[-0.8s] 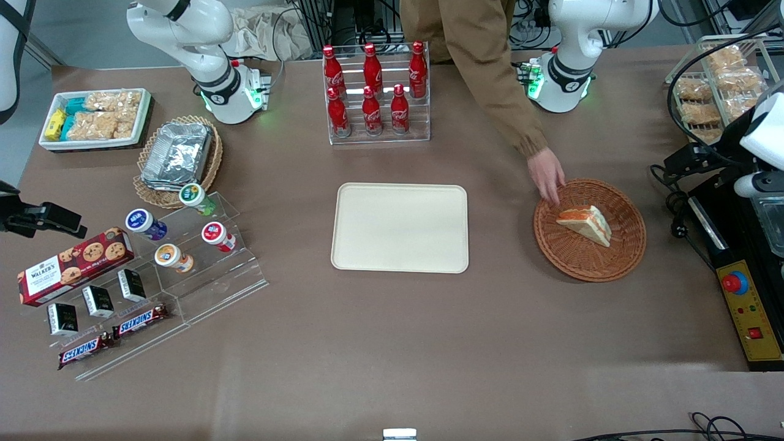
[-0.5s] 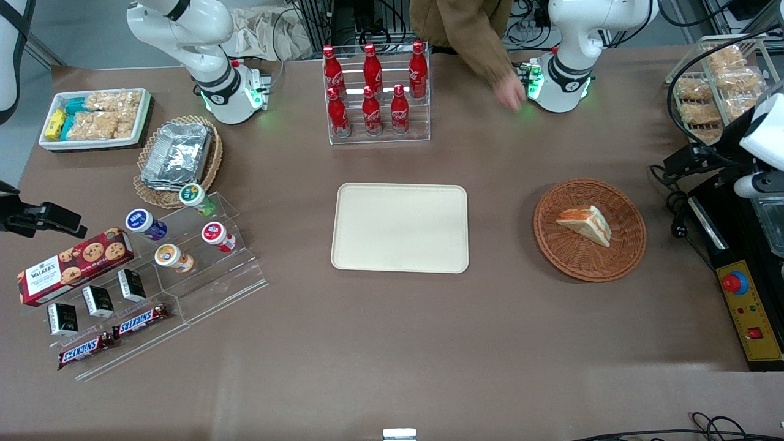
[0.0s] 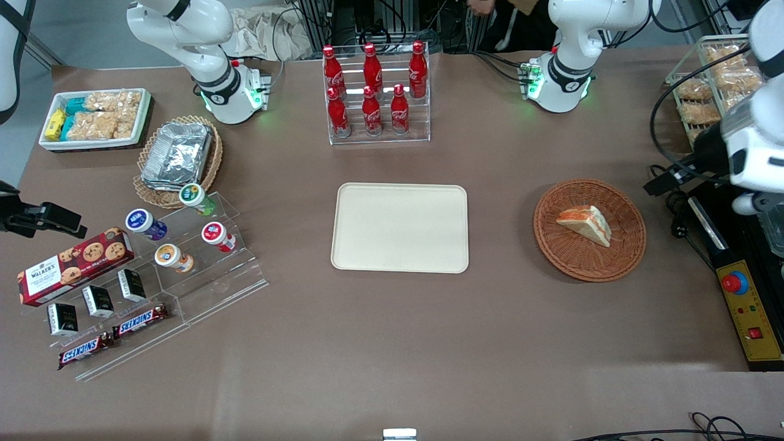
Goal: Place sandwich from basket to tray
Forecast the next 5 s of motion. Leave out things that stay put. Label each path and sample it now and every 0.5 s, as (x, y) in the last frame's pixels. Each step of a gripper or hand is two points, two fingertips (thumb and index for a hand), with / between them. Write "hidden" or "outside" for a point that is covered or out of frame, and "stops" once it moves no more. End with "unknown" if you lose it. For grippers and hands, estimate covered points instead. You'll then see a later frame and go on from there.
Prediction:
wrapped triangular sandwich: (587, 224) (587, 224) (587, 224) (587, 224) (587, 224) (594, 226) (639, 205) (603, 186) (518, 194) (459, 225) (444, 233)
human hand: (489, 10)/(483, 16) outside outside outside outside outside (528, 16)/(524, 25) (503, 30)/(499, 38) (476, 28)/(471, 35) (349, 14)/(344, 22) outside
gripper: (650, 191)/(687, 168) (611, 223)/(631, 194) (593, 230)/(605, 203) (587, 233)/(595, 206) (589, 228)/(593, 215) (596, 226)/(598, 220) (644, 200)/(649, 194) (604, 173)/(613, 170) (515, 169)/(525, 169) (455, 205)/(463, 204) (440, 219)/(447, 220)

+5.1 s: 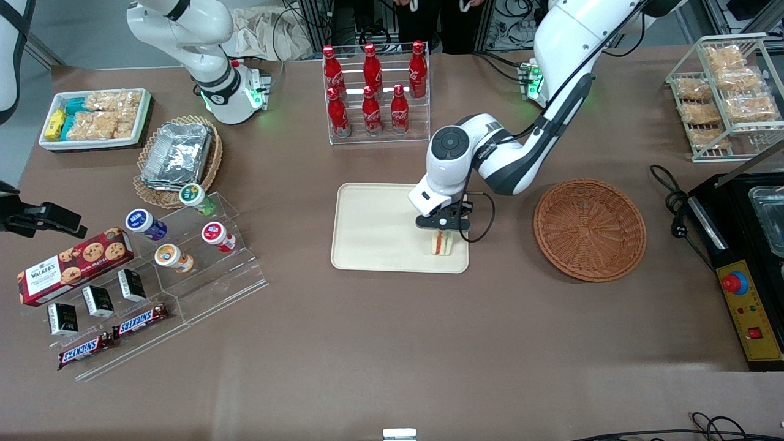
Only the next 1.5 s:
human hand: outside outside (456, 20)/(452, 28) (407, 45)/(402, 53)
gripper: (440, 219)/(447, 220) (439, 219)/(452, 219) (427, 223)/(460, 223) (447, 209)/(488, 199)

